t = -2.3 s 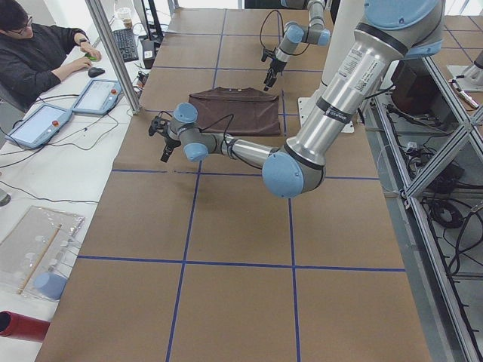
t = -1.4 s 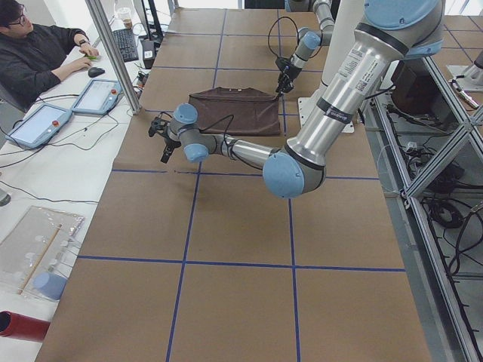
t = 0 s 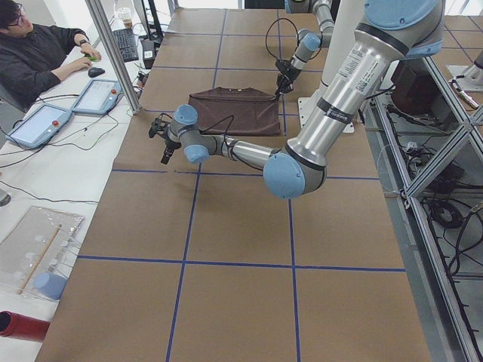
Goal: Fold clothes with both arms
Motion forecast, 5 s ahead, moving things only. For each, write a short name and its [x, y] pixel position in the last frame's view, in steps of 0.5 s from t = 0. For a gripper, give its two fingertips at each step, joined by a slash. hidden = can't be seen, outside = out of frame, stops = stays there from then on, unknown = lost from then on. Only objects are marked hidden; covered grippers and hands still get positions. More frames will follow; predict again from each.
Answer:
robot's left gripper: [164, 162]/[171, 147] [164, 162]/[171, 147] [164, 162]/[171, 147] [164, 162]/[172, 147] [164, 161]/[171, 146] [169, 156]/[176, 140] [217, 135]/[220, 117] [254, 127]/[251, 114] [268, 128]/[266, 119] [278, 132]/[275, 124] [282, 133]/[279, 124]
robot's right gripper: [277, 97]/[275, 95] [276, 96]/[276, 96] [274, 94]/[274, 94] [276, 93]/[276, 93] [277, 93]/[277, 92] [278, 89]/[277, 84] [267, 81]/[267, 77] [261, 78]/[262, 74] stops

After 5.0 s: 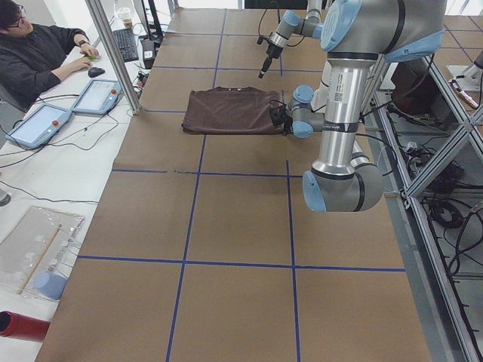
robot's left gripper: [283, 133]/[280, 124] [283, 133]/[280, 126] [283, 133]/[280, 126] [281, 130]/[281, 129] [280, 126]/[280, 126] [280, 124]/[280, 124] [280, 123]/[280, 123] [280, 123]/[280, 122] [280, 122]/[280, 122] [280, 122]/[280, 121] [282, 112]/[282, 111]
robot's right gripper: [259, 78]/[261, 75] [259, 78]/[261, 75] [259, 78]/[261, 75] [259, 79]/[261, 76] [258, 85]/[262, 80] [260, 91]/[264, 84] [265, 95]/[269, 89] [268, 97]/[271, 92] [268, 97]/[271, 93] [269, 96]/[269, 95] [269, 91]/[269, 91]

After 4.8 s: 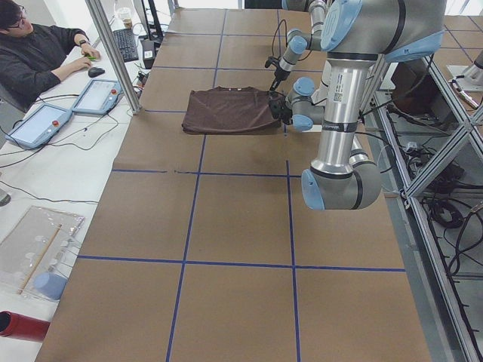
dark brown shirt: [232, 111] [244, 106] [246, 107] [244, 111] [241, 114] [240, 115] stops
robot's left gripper: [280, 120]/[280, 119] [288, 98]/[288, 98] [290, 92]/[290, 92] [263, 99]/[263, 99] [240, 110]/[240, 110] [226, 121]/[226, 120] [224, 123]/[224, 122] [220, 127]/[220, 116] [216, 129]/[218, 115] stops
robot's right gripper: [269, 95]/[269, 95] [272, 77]/[272, 77] [274, 69]/[274, 69] [249, 77]/[249, 76] [231, 85]/[231, 85] [226, 91]/[226, 91] [226, 93]/[226, 92] [224, 96]/[228, 90] [233, 105]/[235, 96] [235, 113]/[235, 101] [226, 110]/[227, 98]

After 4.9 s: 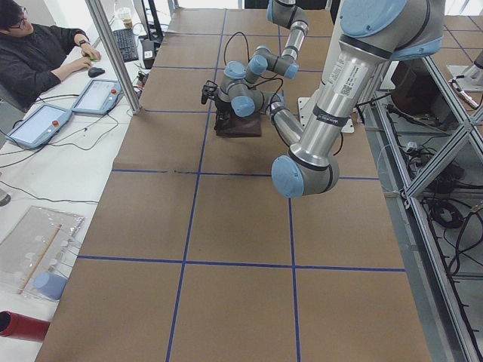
robot's left gripper: [216, 129]/[218, 115] [216, 129]/[218, 114] [217, 129]/[219, 115] [221, 130]/[221, 117] [219, 136]/[219, 124] [207, 144]/[207, 132] [199, 146]/[200, 134] [202, 137]/[206, 124] [207, 148]/[215, 134] [199, 191]/[213, 174] [208, 232]/[216, 209]
robot's right gripper: [229, 111]/[229, 99] [210, 104]/[212, 91] [197, 93]/[200, 81] [195, 88]/[198, 77] [196, 88]/[199, 77] [197, 88]/[200, 77] [198, 88]/[201, 77] [204, 74]/[205, 65] [218, 36]/[215, 27] [238, 14]/[234, 6] [252, 11]/[250, 5]

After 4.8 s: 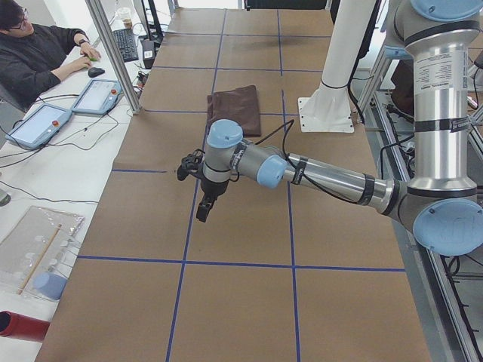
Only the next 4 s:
robot's left gripper: [203, 219]/[214, 199] [225, 242]/[231, 217] [236, 255]/[242, 228] [235, 262]/[241, 236] [232, 268]/[238, 242] [236, 256]/[242, 229] [236, 250]/[242, 224] stops

